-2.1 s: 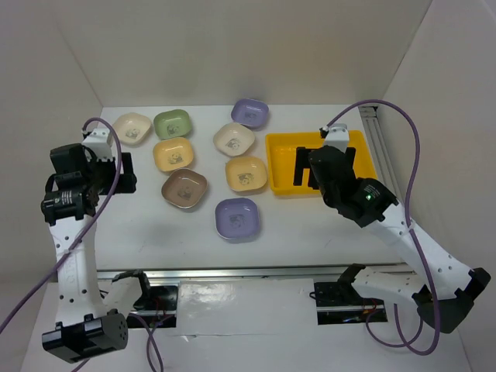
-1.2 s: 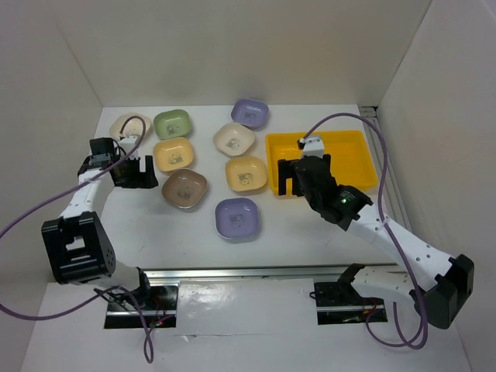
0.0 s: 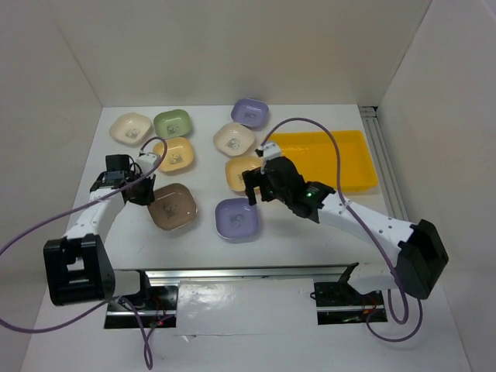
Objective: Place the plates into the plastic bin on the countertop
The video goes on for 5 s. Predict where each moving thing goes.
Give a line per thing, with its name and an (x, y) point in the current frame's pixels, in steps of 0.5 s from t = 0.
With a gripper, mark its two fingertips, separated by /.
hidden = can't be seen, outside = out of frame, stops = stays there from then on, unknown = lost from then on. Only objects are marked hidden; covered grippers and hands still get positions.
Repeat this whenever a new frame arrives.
brown square plate: (172, 206) (176, 200) (196, 183) (262, 150) (291, 150) (293, 157) (294, 158) (294, 158) (294, 158) (294, 158) hidden
purple square plate: (236, 218) (236, 218) (236, 218) (236, 218) (236, 218) (234, 216) (235, 213) (230, 210) (237, 196) (273, 159) (292, 156)
robot's left gripper: (154, 198)/(154, 198) (158, 188)/(158, 188) (150, 172)/(173, 180) (192, 173)/(209, 181) (216, 191)/(232, 203) (213, 197)/(226, 207) (221, 203)/(221, 203) (217, 194)/(217, 194) (207, 181)/(217, 189) (165, 140)/(188, 148) (148, 152)/(171, 154)
robot's right gripper: (246, 191)/(270, 181) (185, 199)/(203, 186) (203, 185)/(203, 185) (294, 139)/(294, 139) (307, 154)/(310, 154) (289, 141)/(314, 141) (264, 157)/(289, 152) (236, 212)/(257, 201) (249, 196)/(249, 196) (297, 150)/(297, 150) (304, 153)/(311, 153)

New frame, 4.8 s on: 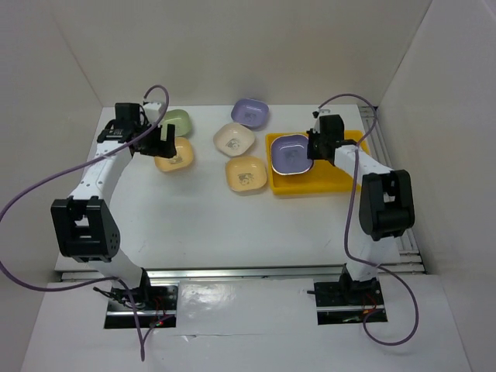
yellow square plate: (174, 154) (174, 154) (174, 154) (177, 160) (183, 161) (191, 161) (250, 143) (293, 140) (291, 158) stops
yellow square plate: (246, 174) (246, 174) (246, 174) (246, 174) (246, 174) (246, 174) (246, 174) (246, 174) (246, 174) (245, 179) (236, 181)
robot's left gripper: (153, 149)/(176, 152) (145, 153)/(167, 155) (150, 162)/(170, 164) (160, 161)/(160, 161) (161, 163)/(161, 163) (170, 167)/(171, 167) (164, 145)/(184, 152) (203, 162)/(221, 170) (208, 163)/(227, 169) (218, 172)/(234, 178) (222, 173)/(222, 173)
robot's right gripper: (309, 154)/(309, 154) (294, 149)/(317, 147) (277, 140)/(302, 134) (268, 148)/(293, 141) (206, 173)/(228, 163) (205, 163)/(206, 163) (263, 141)/(263, 141) (313, 133)/(313, 133) (294, 137)/(317, 134) (281, 123)/(307, 121) (256, 152)/(279, 148)

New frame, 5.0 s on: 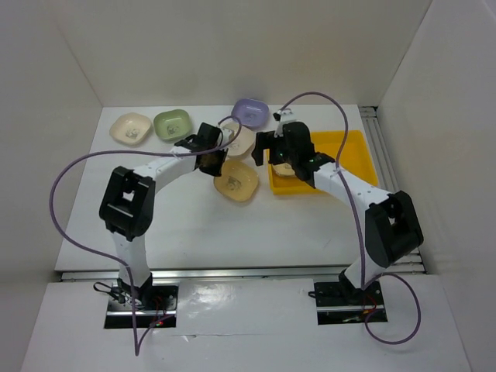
yellow square plate: (236, 181) (223, 169) (218, 162) (219, 159) (234, 154) (283, 144) (295, 153) (292, 159) stops
cream square plate: (234, 139) (234, 139) (234, 139) (234, 139) (234, 139) (234, 139) (234, 139) (234, 139) (226, 154) (219, 159) (235, 156)
robot's left gripper: (220, 174)/(220, 174) (207, 161)/(207, 161) (202, 158)/(202, 158) (201, 154)/(201, 154) (194, 150)/(215, 153) (194, 126)/(215, 129) (202, 123)/(221, 128) (208, 134)/(225, 139) (216, 139)/(216, 139) (202, 151)/(202, 151) (202, 155)/(202, 155)
robot's right gripper: (252, 154)/(275, 149) (227, 171)/(238, 169) (222, 166)/(242, 162) (230, 167)/(245, 165) (246, 154)/(246, 154) (319, 139)/(319, 139) (301, 142)/(325, 143) (296, 123)/(321, 124) (272, 133)/(294, 131) (228, 164)/(247, 158) (236, 157)/(236, 157)

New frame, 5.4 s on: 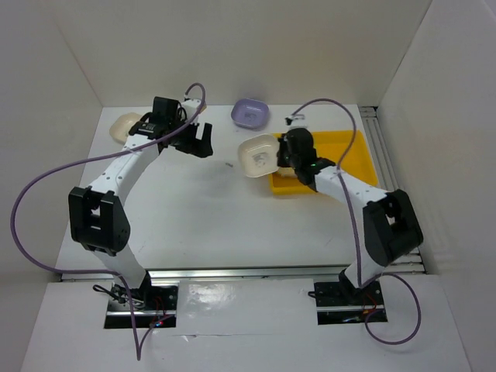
cream square plate: (260, 155) (285, 155) (292, 157) (292, 157) (292, 157) (292, 157) (292, 157) (292, 157) (292, 157) (292, 157) hidden
purple square plate: (250, 113) (250, 113) (250, 113) (250, 113) (250, 113) (249, 117) (234, 133) (222, 153) (220, 163) (269, 146) (286, 152)
robot's left gripper: (192, 145)/(213, 152) (198, 143)/(218, 150) (208, 121)/(228, 127) (215, 114)/(235, 118) (216, 113)/(236, 115) (229, 116)/(230, 117) (219, 127)/(219, 127) (205, 139)/(205, 139) (206, 146)/(206, 146) (180, 127)/(202, 135) (157, 112)/(180, 116)
robot's right gripper: (279, 154)/(279, 154) (315, 155)/(317, 155) (288, 138)/(312, 139) (270, 162)/(294, 158) (267, 175)/(292, 169) (271, 177)/(297, 171) (259, 178)/(284, 171) (239, 148)/(262, 141) (235, 160)/(236, 159) (283, 141)/(283, 141) (298, 140)/(320, 141)

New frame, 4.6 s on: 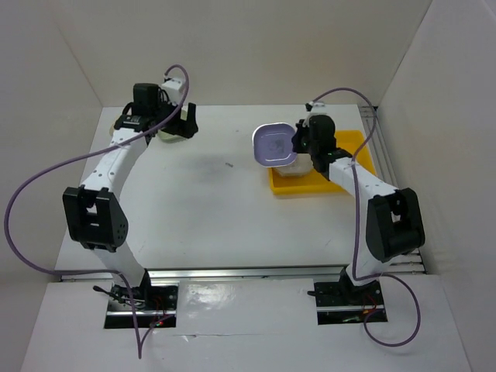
purple square plate: (275, 144) (287, 153) (292, 157) (292, 157) (292, 157) (292, 157) (292, 157) (292, 157) (292, 157) (292, 157) hidden
green square plate: (173, 124) (173, 124) (173, 124) (173, 124) (174, 124) (183, 129) (214, 150) (218, 155) (220, 157) (272, 141) (291, 150)
robot's left gripper: (175, 122)/(197, 129) (156, 111)/(179, 115) (144, 116)/(165, 116) (154, 136)/(172, 131) (156, 135)/(171, 130) (164, 135)/(164, 135) (195, 152)/(195, 152) (199, 151)/(199, 151) (182, 147)/(204, 148) (113, 101)/(140, 99) (107, 126)/(131, 121)
robot's right gripper: (293, 139)/(293, 139) (297, 139)/(321, 140) (273, 144)/(297, 142) (266, 154)/(289, 150) (265, 158)/(288, 153) (264, 159)/(287, 154) (240, 156)/(260, 152) (226, 166)/(247, 166) (238, 164)/(238, 164) (297, 145)/(297, 145) (299, 139)/(324, 138)

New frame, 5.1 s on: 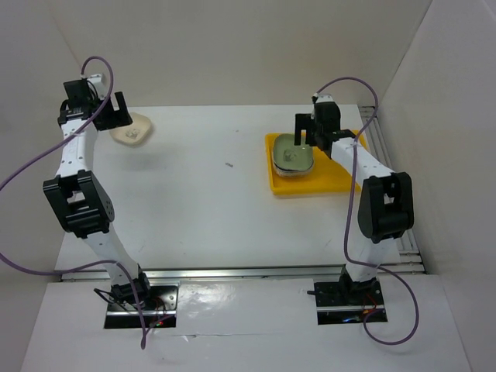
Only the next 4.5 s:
cream square plate: (131, 129) (131, 129) (133, 129) (146, 132) (181, 156) (195, 157) (210, 163) (279, 130) (294, 147) (293, 152)
robot's left gripper: (107, 125)/(131, 120) (106, 132)/(129, 126) (113, 149)/(130, 136) (129, 139)/(129, 139) (167, 159)/(167, 159) (180, 153)/(180, 153) (171, 149)/(194, 151) (148, 125)/(174, 131) (152, 139)/(177, 144) (131, 137)/(159, 141)
robot's right gripper: (298, 138)/(323, 138) (288, 129)/(313, 128) (267, 158)/(291, 153) (263, 166)/(287, 159) (220, 167)/(243, 162) (206, 169)/(226, 168) (224, 163)/(224, 163) (299, 125)/(299, 125) (296, 132)/(318, 131) (290, 109)/(319, 107)

